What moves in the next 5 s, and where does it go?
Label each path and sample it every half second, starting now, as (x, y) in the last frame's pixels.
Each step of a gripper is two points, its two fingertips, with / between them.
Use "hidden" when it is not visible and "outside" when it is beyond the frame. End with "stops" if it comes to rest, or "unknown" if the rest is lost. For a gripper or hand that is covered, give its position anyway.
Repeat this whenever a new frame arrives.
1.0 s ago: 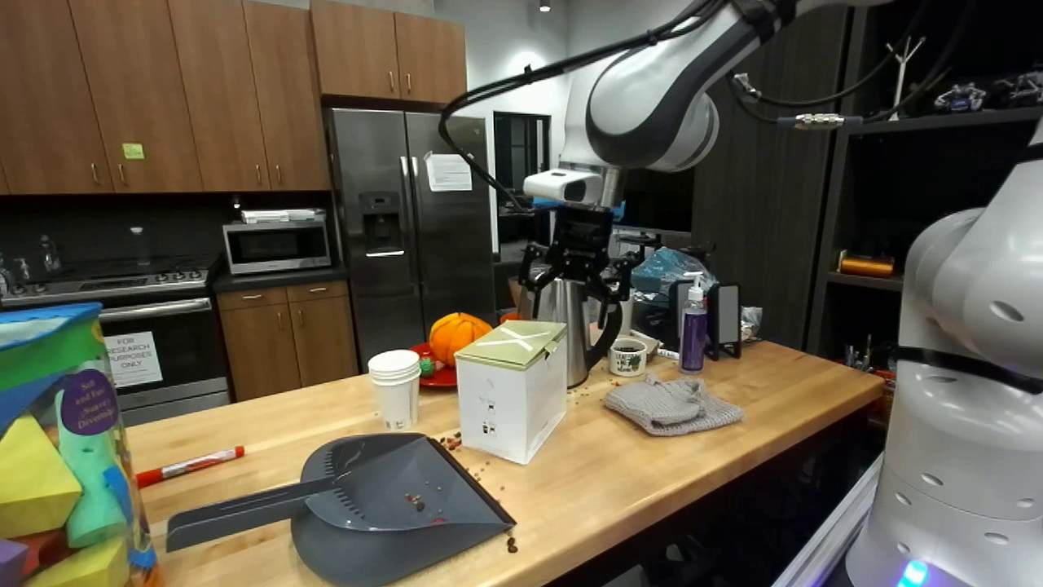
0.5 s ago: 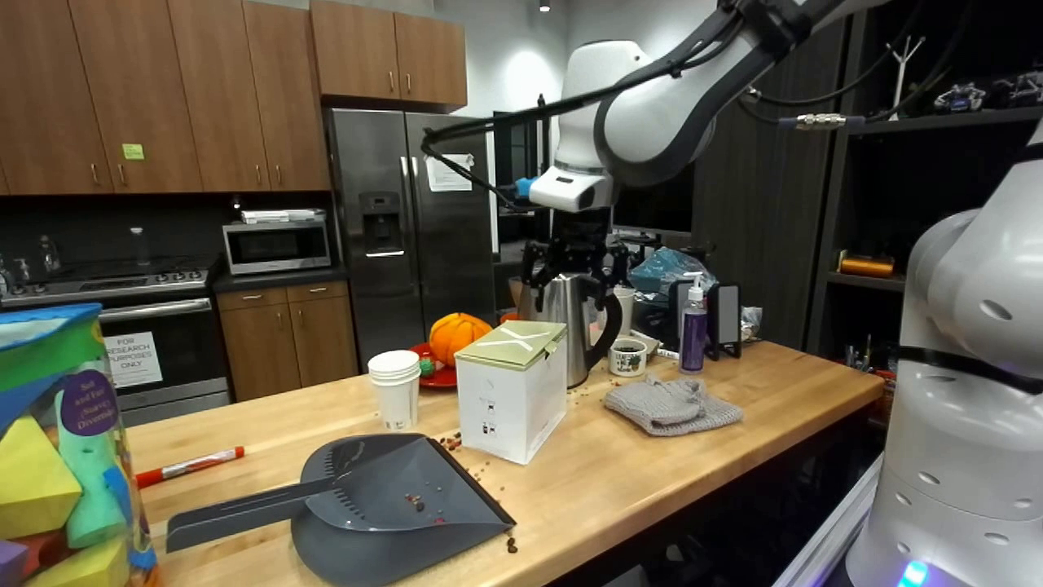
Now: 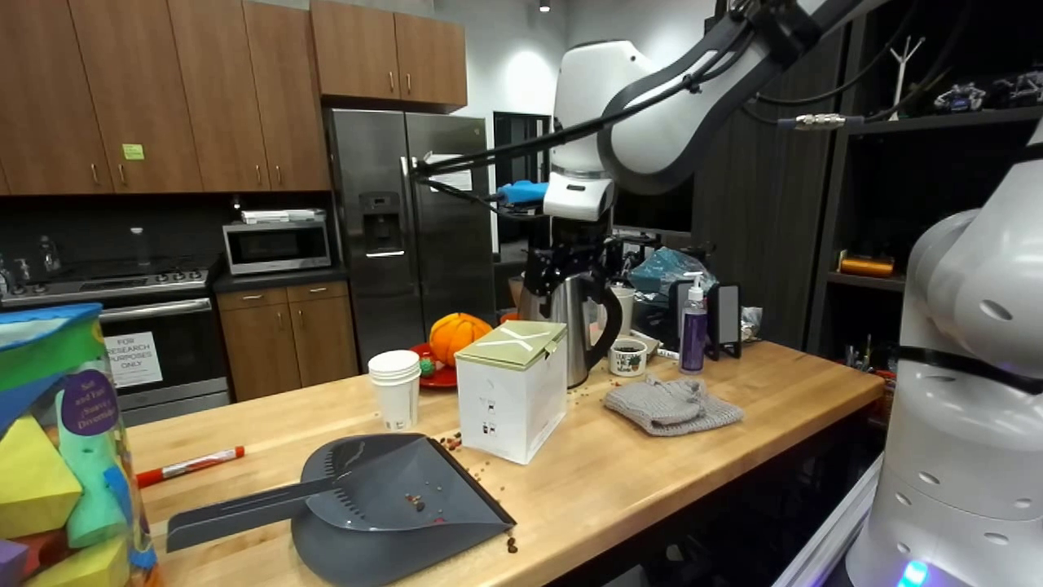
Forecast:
gripper: (547, 316)/(594, 303) (545, 317)/(592, 303) (520, 323)/(557, 301) (514, 359)/(538, 329) (515, 333)/(540, 308) (510, 338)/(537, 315) (518, 341)/(545, 320) (519, 351)/(546, 333) (516, 346)/(543, 329) (520, 303)/(549, 285) (558, 270)/(593, 249)

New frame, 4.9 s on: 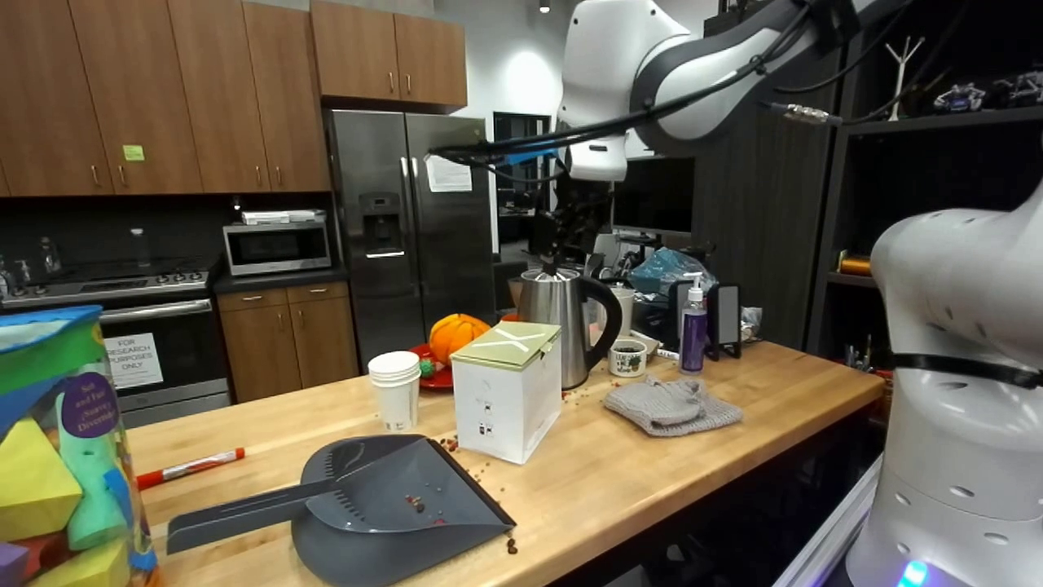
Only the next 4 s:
gripper: (551, 272)/(585, 252) (605, 261)/(647, 239) (642, 274)/(687, 247) (644, 276)/(688, 248) (671, 277)/(710, 250) (696, 297)/(723, 268) (706, 295)/(734, 269) stops

